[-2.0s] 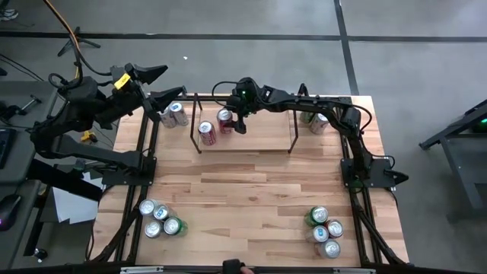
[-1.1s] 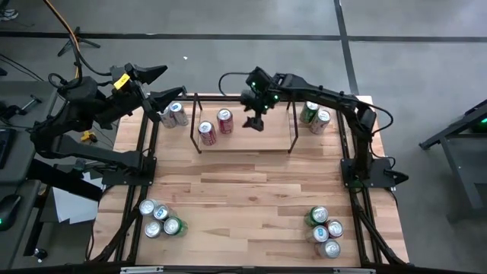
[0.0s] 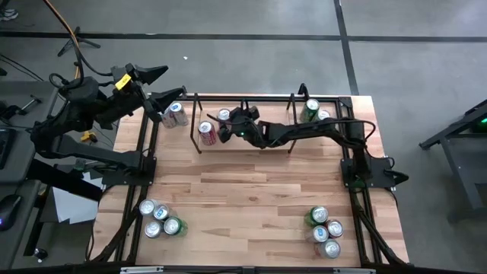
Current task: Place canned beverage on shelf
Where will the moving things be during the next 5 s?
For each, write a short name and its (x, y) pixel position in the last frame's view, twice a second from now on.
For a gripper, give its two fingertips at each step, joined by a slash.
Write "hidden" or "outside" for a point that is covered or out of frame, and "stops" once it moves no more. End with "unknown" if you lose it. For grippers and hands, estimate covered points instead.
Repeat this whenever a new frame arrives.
red soda can: (225, 121) (224, 120) (223, 119) (221, 118) (217, 116) (214, 114) stops
robot's right gripper: (219, 119)/(233, 110) (217, 119)/(231, 110) (215, 116)/(225, 108) (215, 119)/(219, 107) (208, 117)/(212, 105) (208, 116)/(212, 104) (207, 117)/(212, 104) (207, 117)/(212, 105) (206, 119)/(212, 104) (208, 106)/(215, 90) (227, 103)/(235, 89)

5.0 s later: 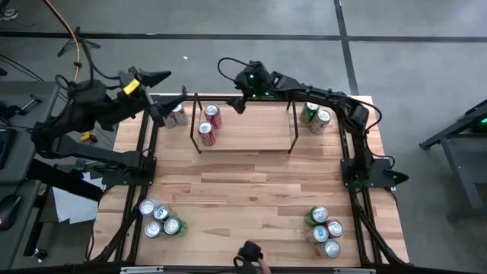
robot's left gripper: (173, 74)/(185, 93) (179, 101)/(180, 102) (179, 105)/(179, 105) (178, 104)/(178, 104) (171, 98)/(171, 98) (170, 97)/(170, 97) (170, 97)/(170, 97) (170, 97)/(170, 97) (176, 99)/(176, 99) (188, 107)/(188, 107) (203, 109)/(203, 109)
robot's right gripper: (227, 103)/(235, 89) (226, 96)/(228, 94) (221, 104)/(221, 104) (217, 107)/(217, 107) (216, 100)/(216, 100) (211, 101)/(211, 101) (209, 108)/(209, 108) (209, 102)/(209, 102) (242, 91)/(242, 91) (275, 107)/(275, 107) (284, 123)/(284, 123)

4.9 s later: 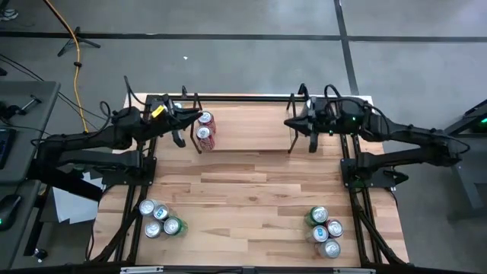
robot's right gripper: (284, 122)/(284, 122) (283, 123)/(283, 123) (284, 120)/(284, 120) (284, 115)/(284, 115) (284, 115)/(284, 115) (284, 115)/(284, 115) (284, 115)/(284, 115) (284, 115)/(284, 115) (285, 110)/(286, 108) (284, 124)/(285, 109) (298, 153)/(304, 140)

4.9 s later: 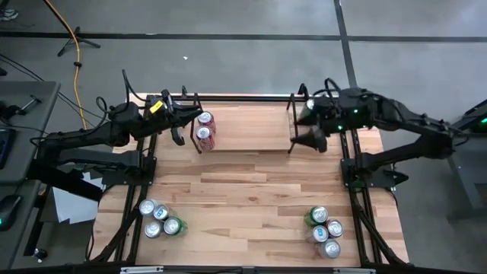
red soda can: (332, 228) (332, 228) (332, 228) (332, 228) (332, 227) (331, 226) (332, 225) (331, 224) (330, 222) (323, 206) (308, 185)
green soda can: (316, 216) (316, 216) (316, 216) (316, 216) (316, 216) (316, 216) (315, 215) (315, 215) (315, 215) (310, 215) (305, 215)
robot's left gripper: (200, 107)/(200, 107) (200, 107)/(200, 107) (200, 107)/(200, 107) (200, 106)/(200, 106) (200, 106)/(200, 106) (200, 106)/(200, 106) (200, 105)/(200, 105) (200, 105)/(200, 105) (200, 105)/(200, 105) (198, 102)/(198, 102) (202, 106)/(204, 117)
robot's right gripper: (292, 142)/(295, 127) (327, 201)/(342, 189) (331, 230)/(347, 217) (338, 238)/(350, 221) (336, 234)/(349, 217) (337, 229)/(351, 213) (333, 229)/(347, 213) (332, 230)/(345, 214) (336, 228)/(346, 216) (345, 217)/(354, 204) (318, 189)/(327, 177)

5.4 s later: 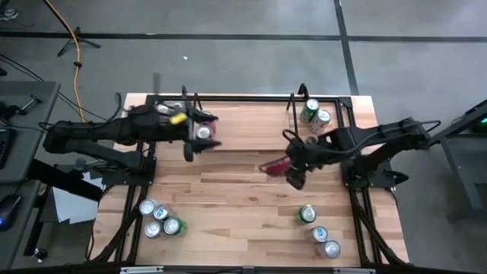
red soda can: (279, 167) (249, 167) (245, 166) (243, 165) (229, 138) (222, 126) (225, 125) (230, 126) (232, 124) (234, 123) (231, 130)
robot's left gripper: (220, 121)/(221, 140) (240, 153)/(238, 170) (242, 159)/(240, 176) (240, 159)/(240, 168) (222, 131)/(224, 140) (220, 122)/(222, 128) (228, 121)/(230, 127) (221, 117)/(224, 130) (171, 91)/(171, 105) (167, 90)/(167, 104) (167, 90)/(165, 104)
robot's right gripper: (285, 173)/(291, 161) (257, 173)/(260, 159) (249, 173)/(251, 157) (250, 173)/(251, 157) (246, 167)/(251, 150) (230, 126)/(237, 113) (217, 126)/(223, 114) (224, 122)/(229, 111) (226, 134)/(236, 122) (226, 121)/(239, 115) (220, 129)/(228, 117)

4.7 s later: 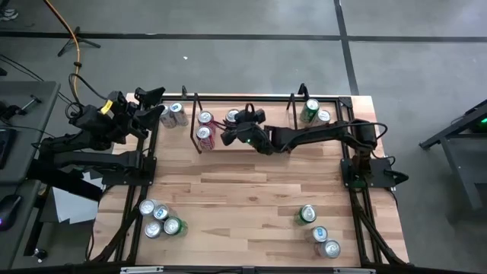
red soda can: (233, 123) (228, 136) (234, 142) (233, 134) (233, 127) (232, 120) stops
robot's right gripper: (224, 119)/(236, 111) (219, 140)/(220, 128) (233, 146)/(223, 140) (220, 118)/(231, 109) (230, 108)/(244, 105) (226, 113)/(240, 108) (226, 113)/(240, 108) (221, 112)/(235, 104) (223, 111)/(232, 100) (233, 115)/(235, 103) (233, 117)/(234, 103)

